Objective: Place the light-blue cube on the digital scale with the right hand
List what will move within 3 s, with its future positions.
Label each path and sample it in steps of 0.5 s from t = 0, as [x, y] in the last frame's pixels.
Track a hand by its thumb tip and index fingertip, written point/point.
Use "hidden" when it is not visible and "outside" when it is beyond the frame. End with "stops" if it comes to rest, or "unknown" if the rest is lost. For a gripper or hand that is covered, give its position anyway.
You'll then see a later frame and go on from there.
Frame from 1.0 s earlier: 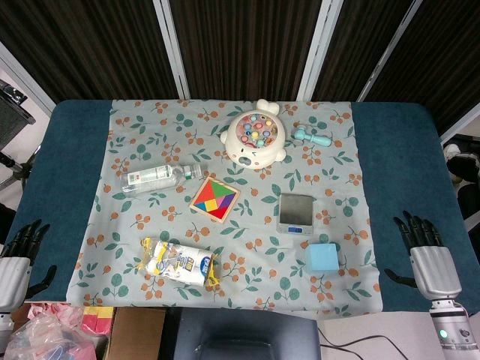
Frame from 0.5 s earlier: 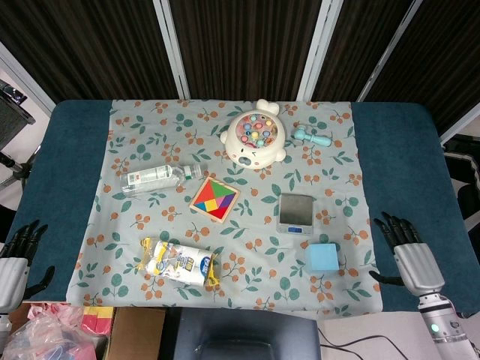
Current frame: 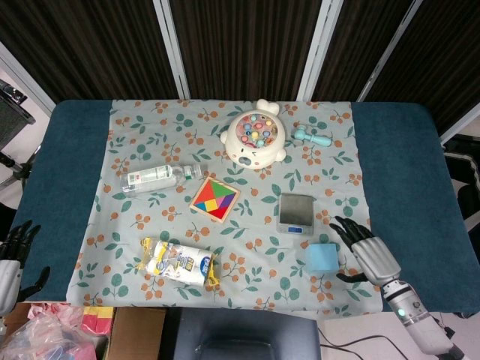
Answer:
light-blue cube: [322, 257] [322, 257] [322, 255] [320, 228] [312, 207] [302, 202] [298, 201]
right robot hand: [337, 275]/[330, 224] [323, 272]/[313, 223] [319, 269]/[315, 235] [316, 242]/[317, 212] [307, 220]/[309, 191] [302, 221]/[302, 182] [321, 230]/[321, 181]

